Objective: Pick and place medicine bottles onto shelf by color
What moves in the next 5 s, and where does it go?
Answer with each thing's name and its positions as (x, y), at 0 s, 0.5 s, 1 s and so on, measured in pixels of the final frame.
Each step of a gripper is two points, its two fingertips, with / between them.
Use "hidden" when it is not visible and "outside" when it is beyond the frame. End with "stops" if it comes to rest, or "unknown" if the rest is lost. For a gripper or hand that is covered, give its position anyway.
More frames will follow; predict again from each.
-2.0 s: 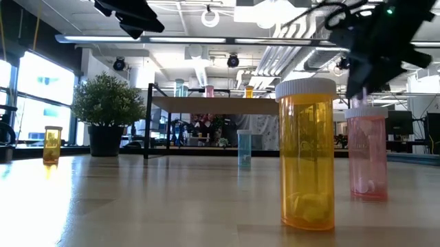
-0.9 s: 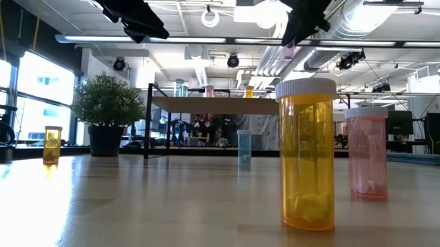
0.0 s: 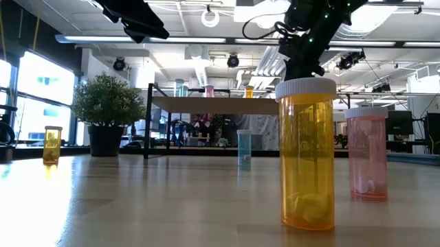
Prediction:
robot's left gripper: (168, 37)/(163, 29) (169, 37)/(164, 30) (168, 38)/(164, 30) (168, 38)/(164, 30) (168, 38)/(164, 31) (168, 38)/(163, 31) (168, 38)/(163, 31) (160, 35)/(155, 28) (132, 39)/(121, 29) (89, 26)/(68, 10) outside
robot's right gripper: (283, 90)/(287, 92) (281, 91)/(285, 92) (282, 91)/(286, 93) (282, 92)/(286, 93) (280, 91)/(286, 92) (278, 85)/(284, 87) (276, 73)/(282, 75) (282, 58)/(288, 63) (293, 64)/(299, 68) (290, 31)/(294, 45) outside

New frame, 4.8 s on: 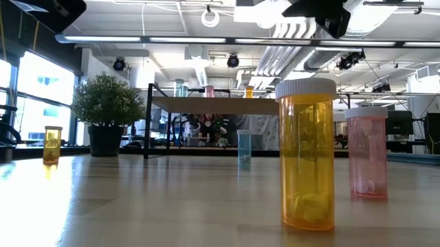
orange pill bottle: (307, 154) (307, 154) (307, 154) (307, 154) (307, 154) (307, 154) (307, 154) (295, 134) (265, 85) (234, 36) (245, 32)
robot's left gripper: (52, 7)/outside outside outside (64, 4)/outside stops
robot's right gripper: outside/(284, 17) outside outside outside outside/(270, 42) (338, 40)/(276, 78) (339, 109)/(279, 125) (325, 112)/(291, 123) (309, 94)/(282, 110) (240, 6)/(233, 27) outside

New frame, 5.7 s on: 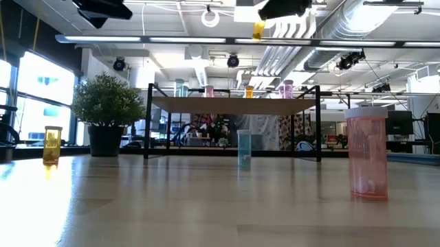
orange pill bottle: (259, 27) (260, 56) (255, 76) (251, 85) (251, 89) stops
robot's left gripper: (132, 16)/(124, 5) (155, 42)/(154, 36) (162, 55)/(163, 50) (163, 57)/(163, 52) (163, 57)/(163, 52) (163, 57)/(162, 52) (163, 57)/(162, 52) (163, 57)/(162, 52) (163, 57)/(162, 53) (158, 53)/(157, 48) (147, 50)/(144, 42)
robot's right gripper: (259, 14)/(261, 18) (263, 42)/(264, 45) (253, 70)/(255, 72) (249, 76)/(251, 78) (248, 82)/(251, 85) (248, 85)/(251, 87) (248, 86)/(253, 88) (248, 83)/(253, 86) (249, 67)/(254, 71) (260, 51)/(263, 58) (276, 71)/(280, 80)

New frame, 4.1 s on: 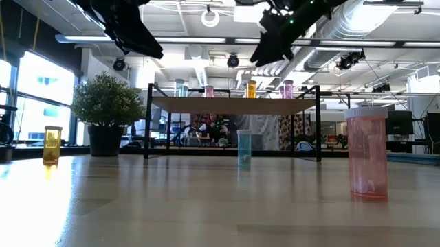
robot's left gripper: (162, 57)/(162, 53) (157, 51)/(156, 46) (145, 47)/(141, 37) (120, 23)/(109, 9) (92, 3)/outside outside (53, 21)/outside (70, 49)/(54, 36) (64, 54)/(51, 44) (53, 86)/(42, 82) (52, 111)/(46, 111)
robot's right gripper: (251, 62)/(256, 66) (262, 55)/(265, 62) (279, 69)/(283, 79) (312, 34)/(317, 51) (347, 14)/(350, 43) outside/(353, 14) outside/(348, 14) (308, 5)/(313, 29) (274, 38)/(284, 52) (262, 58)/(272, 67) (257, 66)/(267, 74)

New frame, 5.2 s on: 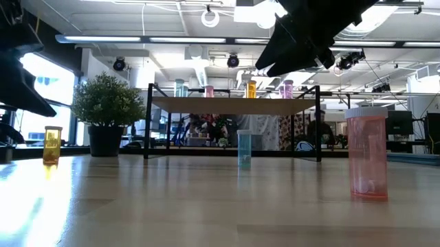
orange pill bottle: (52, 145) (52, 145) (52, 145) (52, 145) (52, 145) (52, 145) (53, 144) (65, 129) (81, 111) (92, 88) (101, 62)
robot's left gripper: (55, 114)/(51, 114) (60, 113)/(59, 115) (60, 121)/(61, 123) (56, 128)/(57, 132) (57, 131)/(58, 135) (55, 134)/(56, 136) (55, 134)/(56, 136) (68, 127)/(67, 126) (85, 109)/(82, 106) (100, 80)/(94, 74) (110, 46)/(104, 38)
robot's right gripper: (258, 68)/(268, 76) (258, 68)/(268, 76) (258, 68)/(268, 76) (258, 68)/(268, 76) (258, 68)/(268, 76) (259, 70)/(269, 77) (259, 70)/(269, 77) (253, 64)/(263, 73) (234, 28)/(241, 42) outside/(227, 13) outside/(193, 16)

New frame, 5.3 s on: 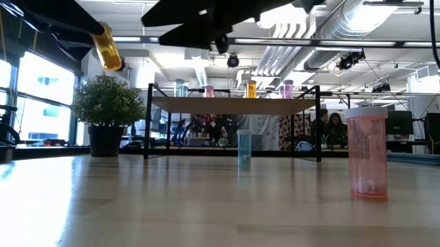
orange pill bottle: (106, 47) (114, 39) (122, 34) (129, 38) (133, 41) (133, 41) (151, 39) (170, 38) (217, 36) (251, 46) (261, 58)
robot's left gripper: (111, 44)/(105, 35) (116, 37)/(109, 27) (128, 30)/(123, 20) (135, 36)/(131, 28) (137, 37)/(133, 29) (139, 38)/(133, 25) (138, 25)/(130, 10) (136, 19)/(130, 6) stops
robot's right gripper: (147, 21)/(161, 40) (114, 23)/(132, 42) (112, 19)/(128, 41) (121, 34)/(127, 43) (122, 36)/(128, 44) (123, 38)/(128, 46) (130, 49)/(136, 55) (156, 40)/(161, 45) (208, 39)/(213, 42) (253, 44)/(257, 47) (254, 60)/(258, 62)

